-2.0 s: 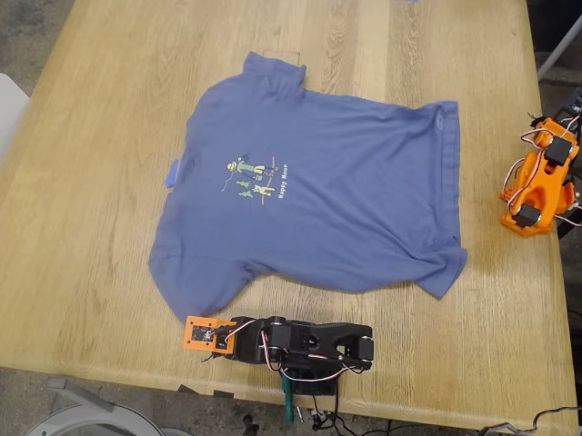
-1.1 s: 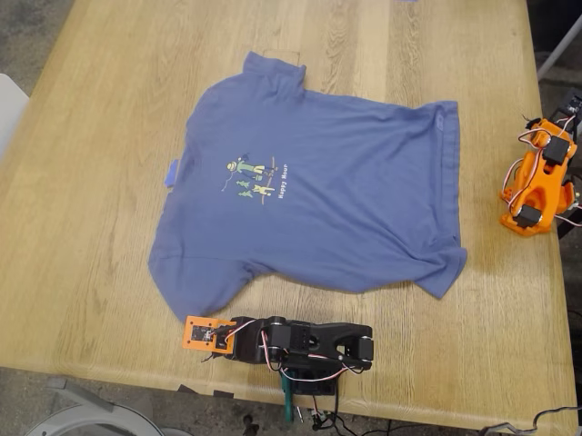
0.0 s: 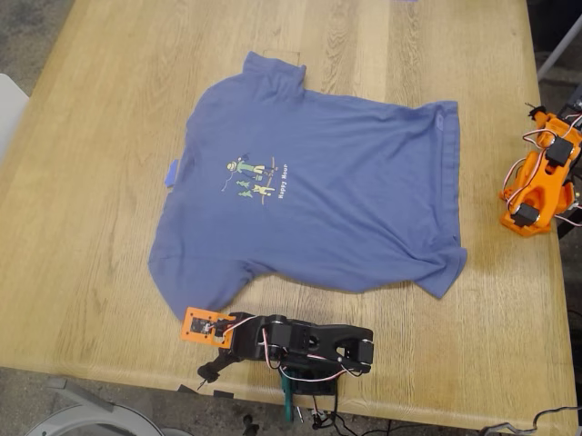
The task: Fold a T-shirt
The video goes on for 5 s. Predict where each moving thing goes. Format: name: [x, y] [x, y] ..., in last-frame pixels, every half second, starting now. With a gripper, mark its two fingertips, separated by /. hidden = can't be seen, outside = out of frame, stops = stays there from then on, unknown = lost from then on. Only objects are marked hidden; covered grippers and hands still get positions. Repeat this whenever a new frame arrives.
left gripper: [202, 339]/[198, 388] [205, 331]/[199, 387] [208, 322]/[203, 382] [198, 301]/[186, 360] [187, 279]/[168, 338] [178, 256]/[153, 314] [174, 229]/[147, 283] [171, 209]/[140, 261] [168, 197]/[135, 246] [171, 187]/[135, 232] [177, 187]/[142, 227]
right gripper: [537, 114]/[526, 104] [534, 114]/[521, 105] [516, 115]/[501, 113] [495, 111]/[483, 110] [475, 106]/[465, 108] [454, 105]/[444, 110] [426, 114]/[413, 130] [393, 133]/[379, 155] [363, 152]/[351, 176] [342, 166]/[332, 192] [330, 174]/[321, 200]

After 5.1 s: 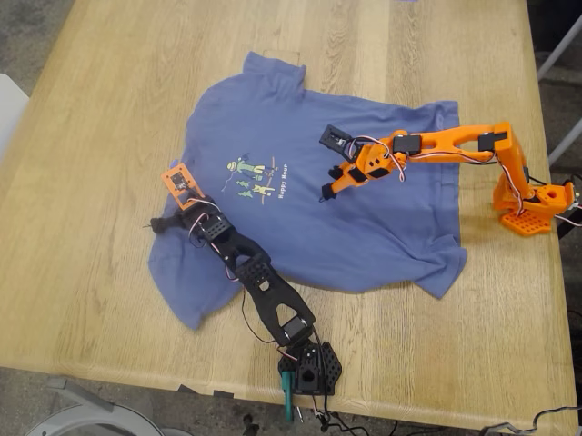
blue T-shirt: [297, 189] [298, 189] [299, 188] [302, 188] [305, 188] [307, 188] [307, 188] [306, 188] [306, 186] [306, 183] [316, 173]
left gripper: [178, 188]/[143, 227] [179, 192]/[155, 216] [178, 196]/[165, 209] [188, 197]/[178, 207] [198, 198]/[190, 207] [203, 200]/[196, 207] [203, 201]/[196, 208] [200, 201]/[194, 208] [202, 198]/[195, 205] [208, 195]/[201, 201] [244, 169]/[237, 173]
right gripper: [328, 175]/[320, 201] [323, 187]/[315, 214] [321, 206]/[315, 235] [322, 210]/[316, 239] [323, 213]/[317, 241] [324, 214]/[318, 242] [324, 214]/[318, 240] [314, 213]/[310, 238] [313, 210]/[311, 230] [315, 205]/[315, 214] [312, 180]/[313, 187]

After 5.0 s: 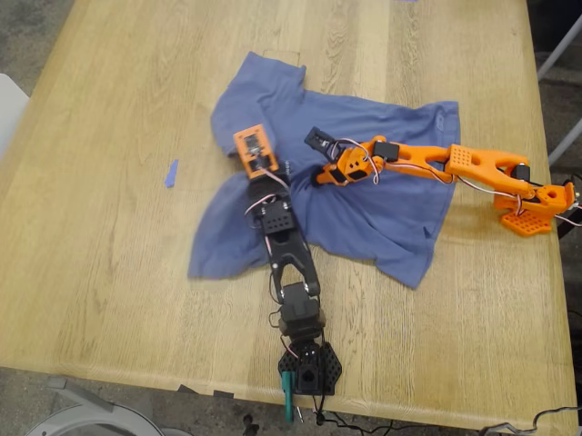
blue T-shirt: [316, 173] [340, 163] [350, 162] [359, 161] [361, 162] [362, 163] [362, 163] [360, 160] [359, 159] [357, 161] [355, 163]
left gripper: [246, 167]/[239, 171] [315, 154]/[306, 154] [355, 177]/[346, 175] [395, 200]/[386, 196] [421, 219]/[391, 199] [444, 236]/[387, 198] [440, 236]/[384, 195] [423, 225]/[382, 193] [408, 215]/[384, 193] [395, 205]/[377, 191] [382, 196]/[370, 189]
right gripper: [312, 178]/[313, 185] [326, 153]/[327, 159] [334, 140]/[336, 146] [343, 127]/[346, 133] [345, 124]/[348, 129] [346, 124]/[348, 129] [345, 123]/[347, 128] [345, 121]/[347, 126] [345, 121]/[347, 126] [342, 118]/[344, 124] [339, 116]/[341, 121]

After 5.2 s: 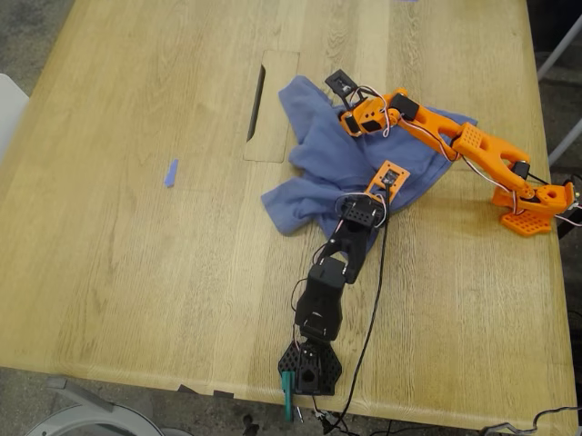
blue T-shirt: [355, 163] [351, 162] [347, 152] [338, 143] [340, 137] [345, 132] [350, 126] [368, 122] [392, 125] [424, 152] [436, 169]
left gripper: [376, 192]/[367, 188] [361, 167]/[351, 164] [349, 137]/[340, 135] [329, 122]/[319, 120] [320, 117]/[308, 116] [314, 113]/[299, 113] [308, 110]/[290, 110] [321, 117]/[301, 115] [342, 129]/[320, 126] [375, 154]/[352, 146] [398, 182]/[376, 170]
right gripper: [338, 114]/[340, 120] [337, 105]/[339, 111] [344, 87]/[345, 92] [346, 80]/[347, 84] [357, 66]/[357, 71] [370, 49]/[370, 55] [384, 32]/[382, 39] [415, 20]/[412, 26] [451, 15]/[447, 21] [481, 33]/[477, 40] [488, 53]/[485, 61]

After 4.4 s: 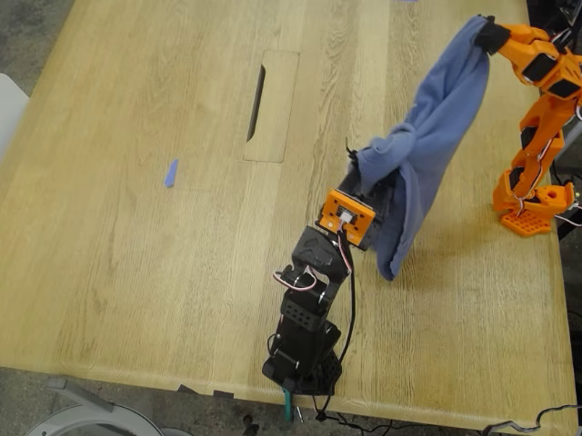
blue T-shirt: [422, 148] [434, 166] [446, 184] [458, 202] [445, 226] [428, 236] [412, 245] [403, 251] [385, 257] [371, 258] [358, 255]
left gripper: [370, 148]/[347, 142] [393, 176]/[371, 166] [417, 204]/[395, 190] [440, 233]/[419, 213] [439, 242]/[417, 222] [420, 240]/[397, 222] [411, 240]/[389, 224] [400, 233]/[378, 218] [362, 220]/[341, 211] [319, 218]/[299, 217] [287, 220]/[268, 223]
right gripper: [479, 29]/[476, 36] [486, 49]/[484, 57] [494, 69]/[492, 78] [501, 89]/[500, 98] [473, 126]/[473, 136] [447, 140]/[447, 150] [422, 160]/[424, 169] [406, 168]/[409, 175] [369, 163]/[371, 170] [338, 160]/[339, 168] [321, 160]/[322, 167]

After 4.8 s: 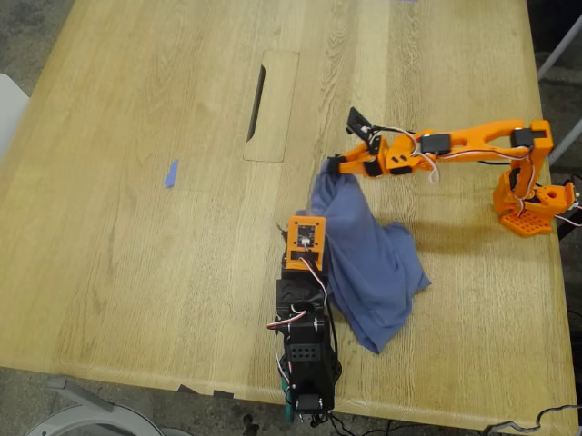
blue T-shirt: [364, 258] [350, 249] [336, 241] [323, 233] [323, 228] [324, 226] [325, 230] [326, 237] [334, 244] [339, 249] [343, 253]
left gripper: [297, 221]/[277, 223] [272, 219]/[253, 223] [247, 216]/[229, 223] [222, 214]/[205, 223] [225, 210]/[208, 219] [232, 208]/[214, 216] [253, 213]/[235, 218] [276, 221]/[258, 224] [304, 231]/[286, 233] [330, 248]/[303, 244] [356, 266]/[317, 255]
right gripper: [326, 163]/[327, 171] [314, 154]/[315, 160] [302, 144]/[302, 150] [289, 134]/[289, 140] [291, 128]/[291, 134] [295, 124]/[295, 131] [309, 129]/[310, 135] [327, 143]/[329, 149] [349, 166]/[353, 172] [369, 181]/[372, 196] [388, 194]/[391, 221]

